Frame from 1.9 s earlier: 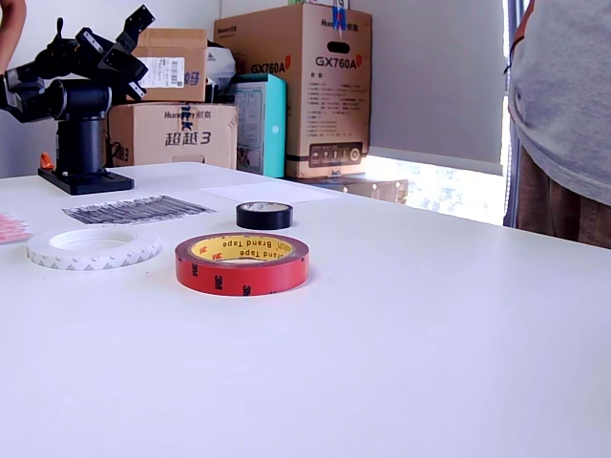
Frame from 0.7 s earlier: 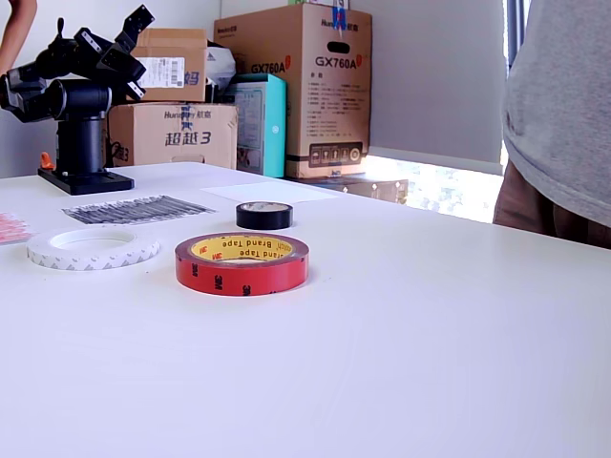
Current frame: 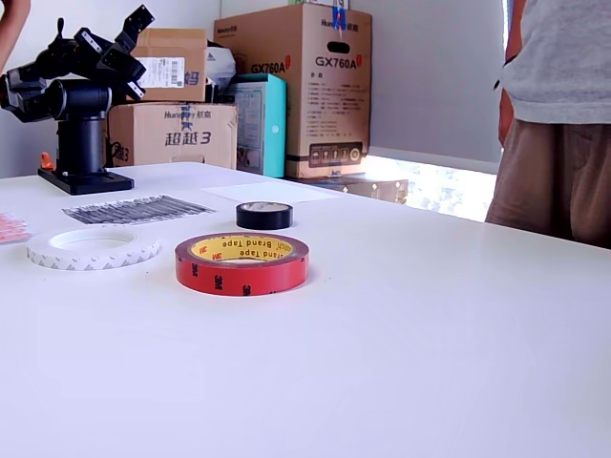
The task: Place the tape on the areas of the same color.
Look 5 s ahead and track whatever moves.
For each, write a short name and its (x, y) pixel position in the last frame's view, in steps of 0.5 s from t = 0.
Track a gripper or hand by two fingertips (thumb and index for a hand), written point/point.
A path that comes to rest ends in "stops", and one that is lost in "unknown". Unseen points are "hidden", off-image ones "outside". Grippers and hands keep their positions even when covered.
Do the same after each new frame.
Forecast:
black robot gripper: (137, 98)/(143, 94) (137, 98)/(143, 94) (137, 98)/(143, 94) (137, 98)/(143, 94) (137, 98)/(143, 94) (138, 97)/(143, 93) (138, 90)/(144, 87) (140, 77)/(145, 74) (140, 61)/(146, 57) (131, 32)/(137, 29) (120, 1)/(125, 0)
human hand on the right: (506, 143)/(508, 157) outside outside outside outside (388, 143)/(390, 157) (387, 142)/(390, 155) (392, 141)/(394, 153) (394, 141)/(396, 154) (392, 142)/(394, 156) (388, 137)/(390, 151)

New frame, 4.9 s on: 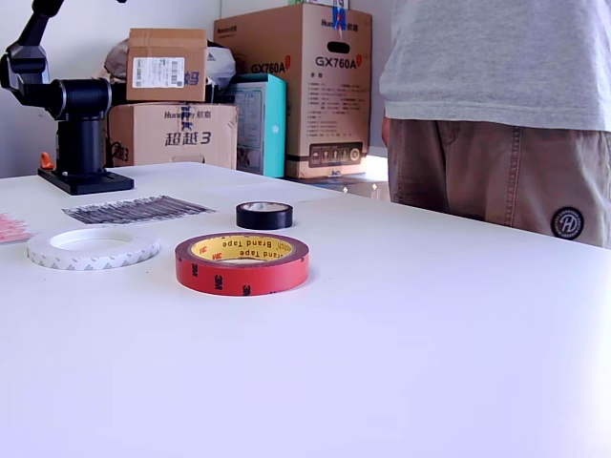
black robot gripper: (120, 1)/(125, 0) outside outside outside (130, 18)/(139, 15) (131, 23)/(139, 20) (130, 27)/(138, 24) (130, 27)/(138, 24) (130, 27)/(138, 24) (134, 27)/(142, 24) (135, 28)/(144, 26)
human hand on the right: (390, 142)/(393, 156) (379, 117)/(378, 134) (367, 92)/(363, 113) (359, 84)/(353, 108) (363, 128)/(363, 153) (366, 132)/(363, 155) (367, 143)/(361, 153) outside outside outside outside

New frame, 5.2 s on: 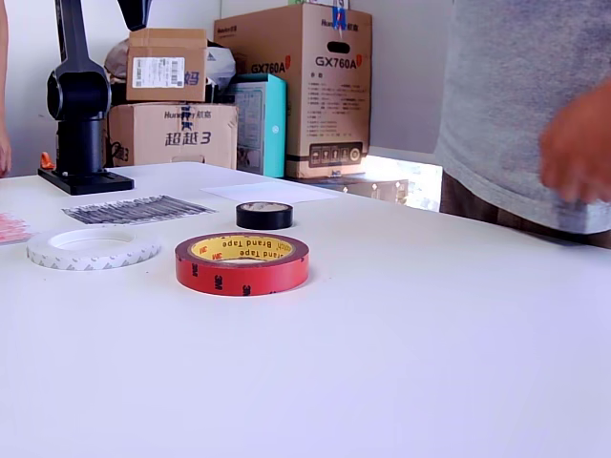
black robot gripper: (135, 30)/(143, 27) (133, 25)/(144, 26) (131, 21)/(146, 25) (130, 17)/(147, 24) (131, 18)/(146, 24) (131, 18)/(145, 24) (130, 20)/(144, 26) (131, 35)/(144, 41) (144, 61)/(157, 65) (171, 78)/(185, 81) (199, 94)/(213, 97)

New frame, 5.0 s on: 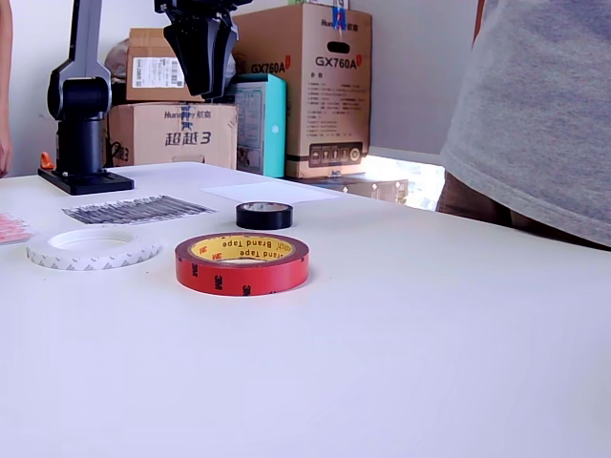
black robot gripper: (199, 94)/(213, 97) (225, 102)/(238, 103) (234, 112)/(243, 114) (232, 119)/(241, 120) (234, 144)/(245, 145) (246, 164)/(257, 163) (251, 156)/(261, 154) (245, 157)/(255, 156) (237, 173)/(248, 171) (241, 186)/(252, 183) (243, 188)/(253, 185)
human hand on the right: outside outside outside (461, 178)/(461, 192) (462, 178)/(462, 192) (465, 178)/(466, 192) (476, 184)/(476, 199) (491, 196)/(491, 211) (506, 208)/(507, 223) (502, 205)/(498, 220) (494, 197)/(492, 212)

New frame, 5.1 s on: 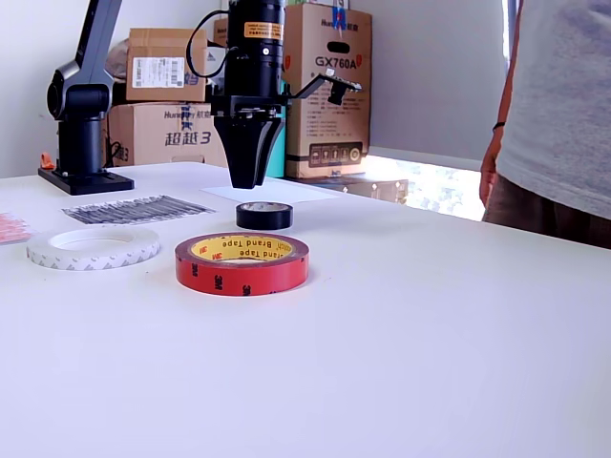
black robot gripper: (243, 188)/(253, 185) (243, 206)/(253, 202) (244, 206)/(255, 202) (251, 205)/(261, 201) (250, 206)/(260, 202) (248, 206)/(259, 203) (243, 208)/(253, 204) (238, 209)/(248, 206) (238, 209)/(248, 206) (243, 208)/(254, 204) (250, 205)/(261, 201)
human hand on the left: outside (8, 171)/(18, 176) (0, 170)/(4, 177) stops
human hand on the right: (493, 196)/(491, 211) (500, 199)/(497, 214) (498, 200)/(495, 215) (499, 200)/(496, 215) (501, 200)/(498, 215) stops

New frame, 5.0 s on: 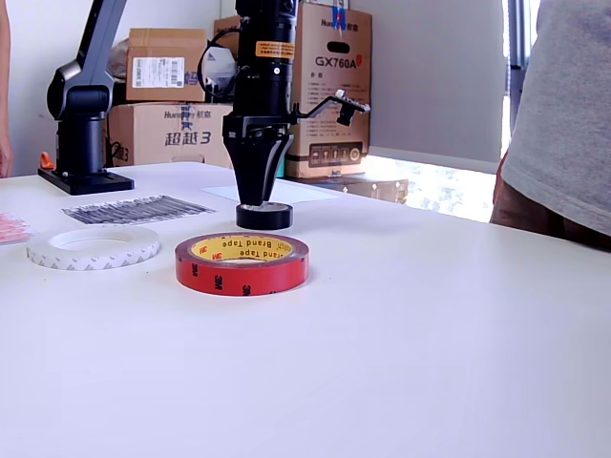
black tape roll: (264, 216) (264, 216) (264, 216) (262, 216) (264, 208) (281, 187) (295, 179) (313, 173) (313, 163) (291, 153) (269, 143)
black robot gripper: (250, 205)/(261, 201) (245, 208)/(255, 204) (244, 214)/(255, 210) (246, 224)/(255, 219) (250, 221)/(258, 216) (267, 200)/(275, 196) (285, 192)/(290, 188) (308, 185)/(311, 181) (311, 173)/(313, 170) (289, 162)/(291, 159) (266, 151)/(269, 148)
human hand on the right: (505, 201)/(502, 217) (506, 206)/(503, 222) (509, 214)/(505, 229) outside (509, 206)/(505, 221) (503, 205)/(501, 219) (478, 198)/(473, 211) (481, 195)/(475, 209) (492, 198)/(486, 213) (491, 202)/(486, 217) (490, 206)/(486, 221)

